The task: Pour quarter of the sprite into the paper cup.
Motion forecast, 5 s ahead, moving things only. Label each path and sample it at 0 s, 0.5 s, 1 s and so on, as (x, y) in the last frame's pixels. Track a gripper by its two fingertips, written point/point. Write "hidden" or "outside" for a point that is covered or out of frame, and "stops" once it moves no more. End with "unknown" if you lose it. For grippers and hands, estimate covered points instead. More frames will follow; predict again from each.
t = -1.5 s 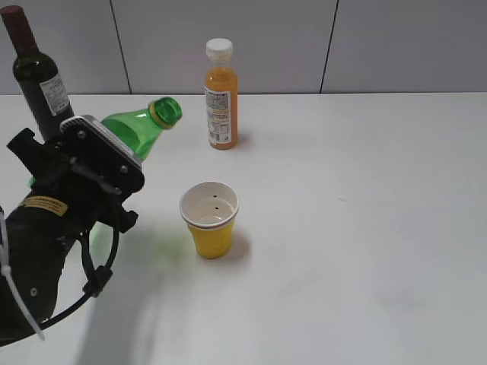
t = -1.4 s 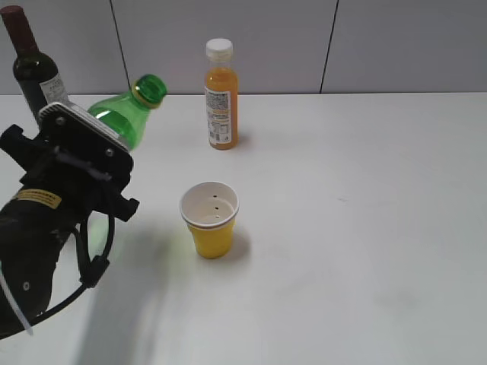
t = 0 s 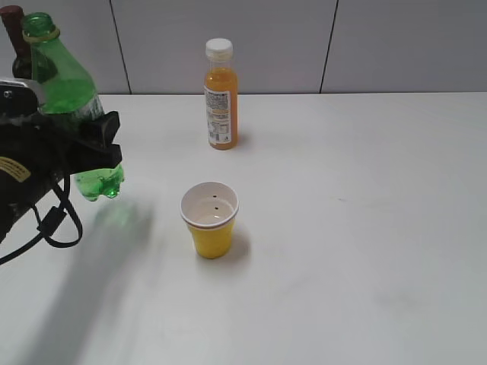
green Sprite bottle: (75, 111) (81, 112) (87, 112) (93, 113) stops
robot's left gripper: (59, 111)/(96, 113) (63, 104)/(97, 105) (71, 99)/(103, 100) (77, 110)/(108, 111) (68, 108)/(111, 111) (46, 108)/(93, 111) (17, 114)/(67, 120) outside/(31, 150) outside outside outside

